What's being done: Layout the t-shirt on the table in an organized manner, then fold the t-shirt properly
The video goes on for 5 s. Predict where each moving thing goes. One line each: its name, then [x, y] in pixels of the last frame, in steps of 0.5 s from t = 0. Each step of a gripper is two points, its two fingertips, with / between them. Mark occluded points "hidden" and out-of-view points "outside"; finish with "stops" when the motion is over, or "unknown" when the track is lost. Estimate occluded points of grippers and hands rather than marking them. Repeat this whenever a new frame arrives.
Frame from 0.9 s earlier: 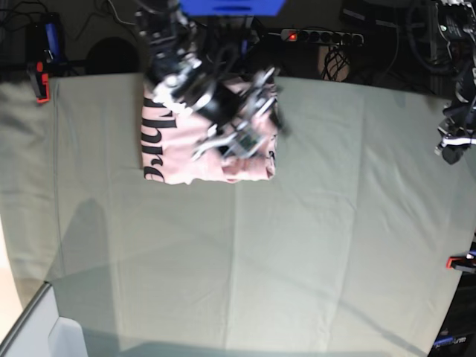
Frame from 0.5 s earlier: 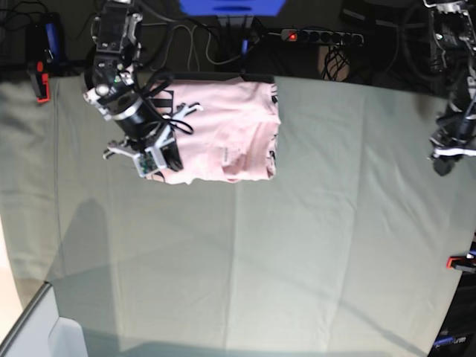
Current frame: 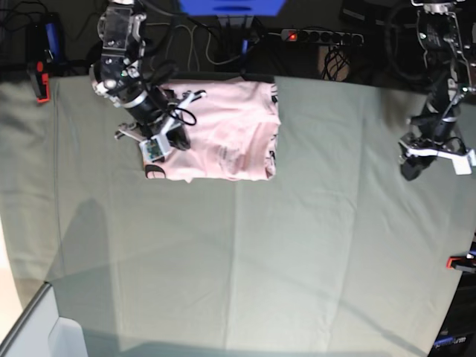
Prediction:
pink printed t-shirt: [210, 131] [210, 131] [210, 131] [208, 131] [207, 141] [202, 176] [172, 178] [166, 182] [167, 185] stops
robot's left gripper: [416, 168]/[407, 176] [343, 162]/[326, 168] [286, 134]/[266, 132] [264, 129]/[244, 126] [258, 133]/[253, 133] [244, 201]/[239, 197] [178, 210]/[175, 204] [181, 223]/[172, 198] [177, 271]/[161, 231] [363, 279]/[326, 272] [452, 176]/[421, 185]
robot's right gripper: [185, 145]/[184, 145] [141, 172]/[140, 172] [140, 168]/[139, 168] [141, 160]/[140, 160] [102, 157]/[101, 157] [25, 130]/[24, 130] outside outside [0, 100]/outside [93, 143]/[92, 143] [161, 144]/[160, 144]

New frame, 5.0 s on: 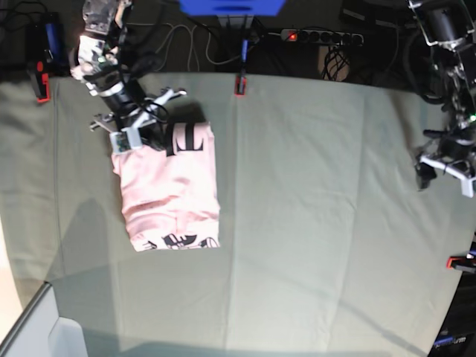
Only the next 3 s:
robot's left gripper: [452, 176]/[421, 185] [452, 153]/[422, 162] [452, 154]/[422, 163] [452, 149]/[422, 158] [451, 147]/[422, 156] [450, 121]/[420, 124] [421, 68]/[421, 69]
robot's right gripper: [161, 144]/[160, 144] [165, 162]/[164, 162] [179, 150]/[178, 150] [177, 168]/[176, 169] [171, 182]/[170, 182] [98, 172]/[97, 172] [54, 54]/[54, 54]

